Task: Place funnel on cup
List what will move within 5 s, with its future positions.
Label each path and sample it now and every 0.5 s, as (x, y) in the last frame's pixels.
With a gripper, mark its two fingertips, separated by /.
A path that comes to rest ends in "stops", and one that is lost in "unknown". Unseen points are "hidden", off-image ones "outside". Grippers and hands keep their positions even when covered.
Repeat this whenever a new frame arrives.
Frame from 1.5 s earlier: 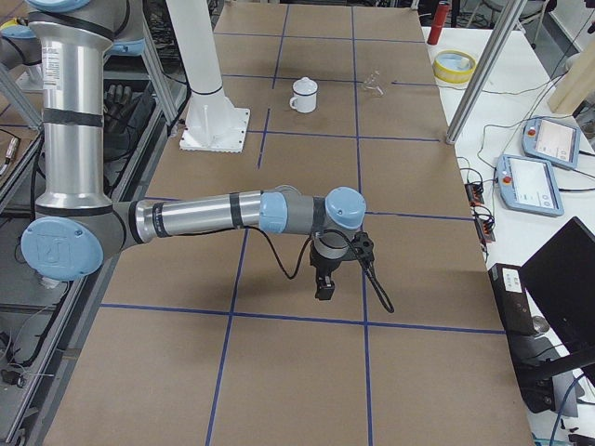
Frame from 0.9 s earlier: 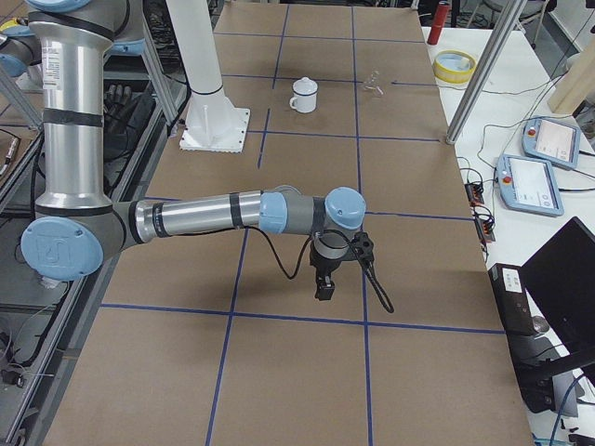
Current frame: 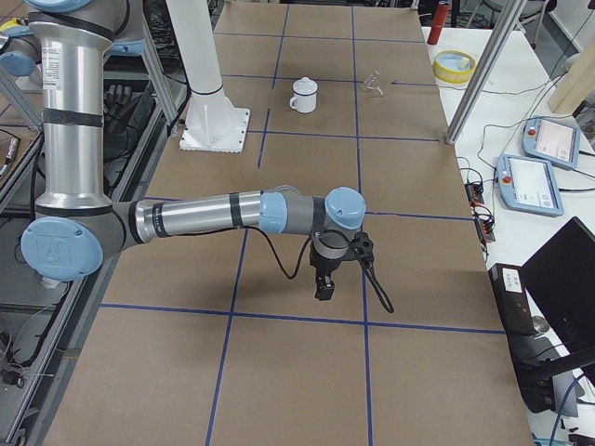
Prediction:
white cup lid: (305, 85) (305, 85) (305, 85) (305, 85) (305, 85) (305, 85) (305, 85) (307, 80) (308, 75) (310, 70) (314, 69)
robot's left gripper: outside (338, 5)/(338, 13) (334, 22)/(332, 31) (327, 41)/(324, 52) (313, 65)/(312, 76) (308, 73)/(309, 84) (307, 77)/(308, 87) (307, 79)/(308, 87) (307, 80)/(308, 84) (313, 61)/(313, 65) (317, 51)/(317, 55)

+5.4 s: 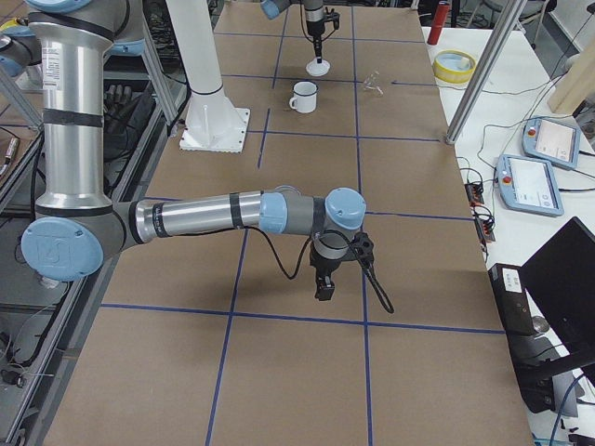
white cup lid: (318, 68) (318, 78) (318, 82) stops
clear glass funnel: (373, 83) (373, 83) (373, 83) (373, 83) (373, 83) (373, 83) (373, 83) (373, 83) (373, 83) (374, 66) (367, 50)
robot's left gripper: (319, 61)/(319, 65) (319, 73)/(319, 77) (319, 77)/(319, 81) (319, 74)/(319, 82) (328, 63)/(332, 71) (350, 66)/(361, 70) (366, 73)/(380, 73) (371, 76)/(384, 75) (376, 78)/(382, 78) (382, 71)/(383, 71) (378, 40)/(380, 40)

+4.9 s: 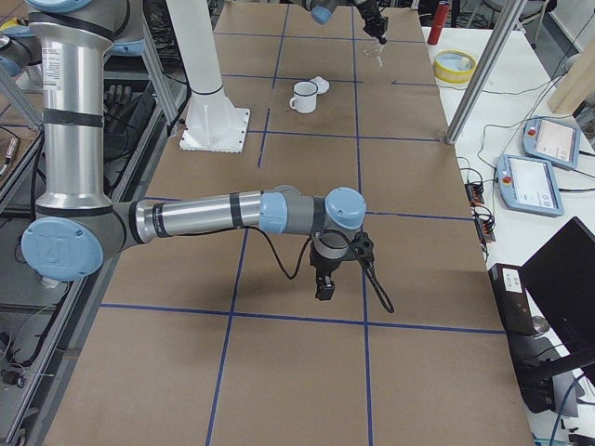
clear glass funnel: (375, 50) (348, 49) (321, 48) (314, 57) (308, 66) (307, 76) (305, 85) stops
robot's left gripper: (382, 48)/(383, 48) (364, 28)/(365, 28) (330, 48)/(331, 48) (317, 65)/(318, 66) (315, 74)/(316, 75) (312, 85)/(312, 86) (309, 85)/(312, 93) (308, 76)/(312, 90) (325, 54)/(329, 65) (347, 27)/(348, 38) outside/(363, 3)

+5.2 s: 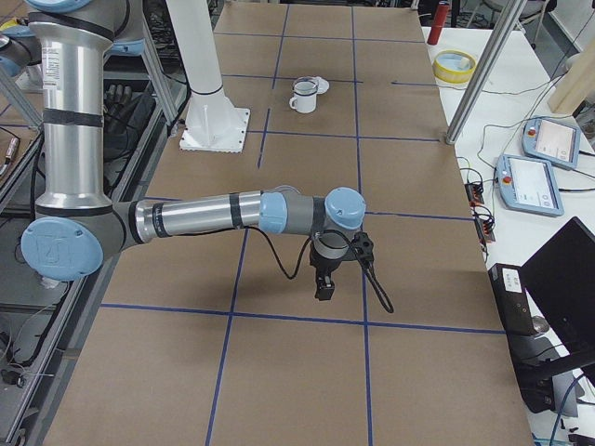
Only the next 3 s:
robot's left gripper: outside outside/(351, 3) (349, 0)/(346, 7) outside/(344, 3) stops

